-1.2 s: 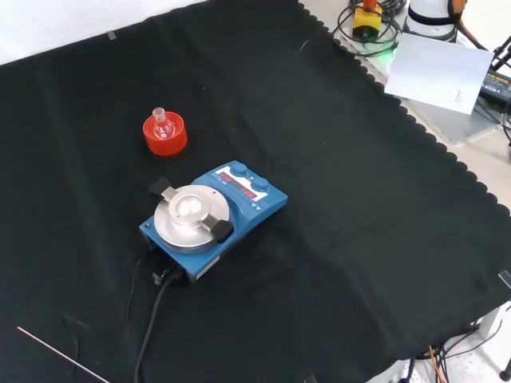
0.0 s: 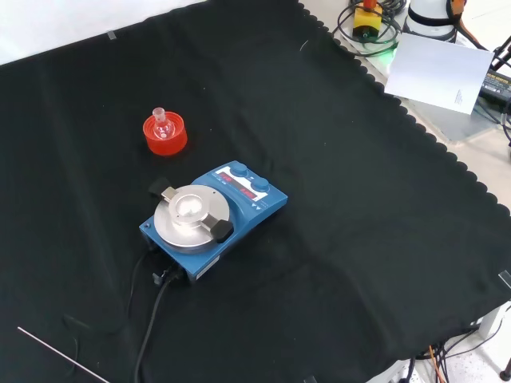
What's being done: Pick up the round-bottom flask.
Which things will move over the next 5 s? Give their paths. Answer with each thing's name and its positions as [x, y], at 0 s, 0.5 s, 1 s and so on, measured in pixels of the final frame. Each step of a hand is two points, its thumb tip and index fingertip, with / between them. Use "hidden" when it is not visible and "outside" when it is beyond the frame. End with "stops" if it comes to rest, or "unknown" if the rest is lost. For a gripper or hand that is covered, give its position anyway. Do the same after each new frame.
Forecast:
white five-fingered robot hand: outside outside [201, 19]/[170, 22] [178, 25]/[152, 28] [164, 60]/[139, 63] [166, 77]/[139, 77] [167, 94]/[138, 90] [169, 107]/[138, 100] [171, 109]/[138, 100] [172, 114]/[139, 105] [171, 117]/[142, 109]

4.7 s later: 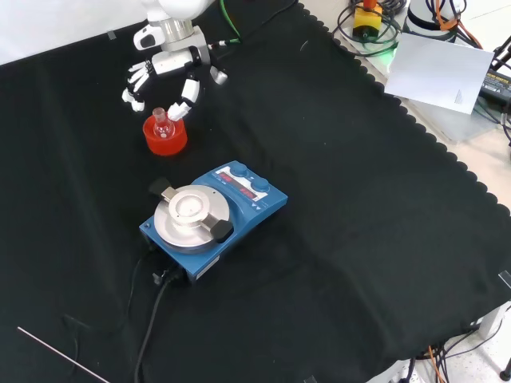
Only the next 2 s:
white five-fingered robot hand: [172, 117]/[140, 108] [170, 118]/[143, 110] [169, 120]/[146, 113] [167, 120]/[149, 113] [164, 115]/[147, 106]

